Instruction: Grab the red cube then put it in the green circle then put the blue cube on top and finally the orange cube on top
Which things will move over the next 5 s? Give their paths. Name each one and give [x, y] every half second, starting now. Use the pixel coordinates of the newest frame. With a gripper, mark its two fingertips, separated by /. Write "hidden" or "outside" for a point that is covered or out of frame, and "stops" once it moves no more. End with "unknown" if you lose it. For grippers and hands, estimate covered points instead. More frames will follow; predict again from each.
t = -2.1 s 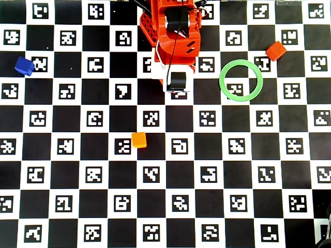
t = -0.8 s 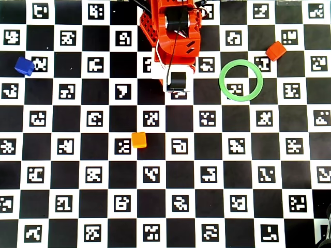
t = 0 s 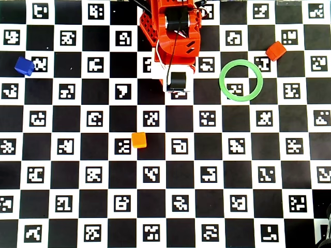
red robot gripper: [175, 69]/[171, 69] [177, 68]/[174, 70] [178, 67]/[176, 70] [179, 66]/[179, 70] [200, 63]/[204, 74] [227, 56]/[239, 86] [247, 53]/[262, 94] [267, 44]/[290, 82] [275, 31]/[301, 65] [276, 30]/[301, 61] [275, 34]/[300, 66]

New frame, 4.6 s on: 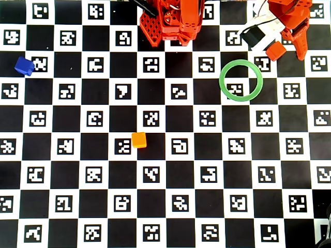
red robot gripper: [276, 29]/[302, 60] [274, 35]/[300, 67] [272, 41]/[299, 73] [272, 44]/[296, 75] [271, 44]/[290, 69] [271, 44]/[281, 59] [266, 53]/[273, 67] [253, 64]/[258, 79] [250, 67]/[254, 82] [246, 67]/[249, 82] [245, 69]/[247, 84]

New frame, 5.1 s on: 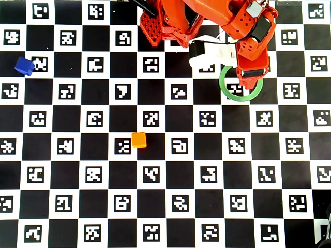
red robot gripper: [245, 70]/[247, 85] [242, 72]/[244, 86] [241, 72]/[243, 87] [241, 72]/[243, 97] [242, 71]/[240, 105] [241, 70]/[236, 109] [235, 75]/[229, 117] [198, 89]/[192, 135] [138, 96]/[128, 141] [75, 76]/[54, 115] [40, 50]/[14, 85]

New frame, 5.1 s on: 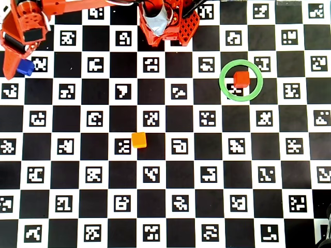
blue cube: [24, 66] [24, 66] [24, 66] [24, 66] [24, 66] [24, 66] [24, 66] [29, 65] [35, 63] [45, 77] [71, 103]
red robot gripper: [34, 45]/[8, 80] [36, 48]/[6, 78] [35, 53]/[7, 86] [36, 53]/[10, 84] [35, 56]/[10, 87] [35, 57]/[12, 89] [35, 57]/[12, 89] [37, 57]/[20, 80] [40, 56]/[29, 70] [50, 71]/[38, 84] [77, 96]/[66, 110]

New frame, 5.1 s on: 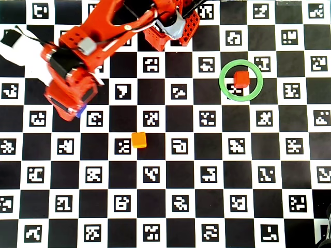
blue cube: [78, 109] [121, 123] [143, 127] hidden hidden hidden [247, 83] [247, 82] [247, 78] stops
red robot gripper: [83, 102]/[72, 116] [125, 116]/[116, 130] [155, 119]/[149, 133] [182, 111]/[177, 125] [216, 96]/[211, 111] [235, 86]/[231, 101] [245, 78]/[242, 94] [248, 74]/[246, 90] [248, 70]/[247, 86] stops

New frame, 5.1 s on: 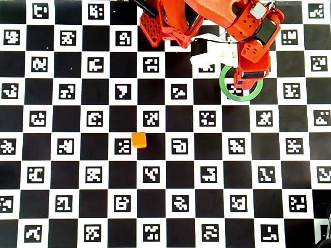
red robot gripper: [246, 69]/[246, 85] [246, 69]/[245, 85] [246, 69]/[246, 85] [246, 68]/[245, 89] [245, 67]/[241, 98] [247, 65]/[241, 102] [240, 73]/[232, 115] [207, 99]/[203, 145] [175, 112]/[176, 156] [152, 114]/[157, 153] [145, 120]/[149, 157]

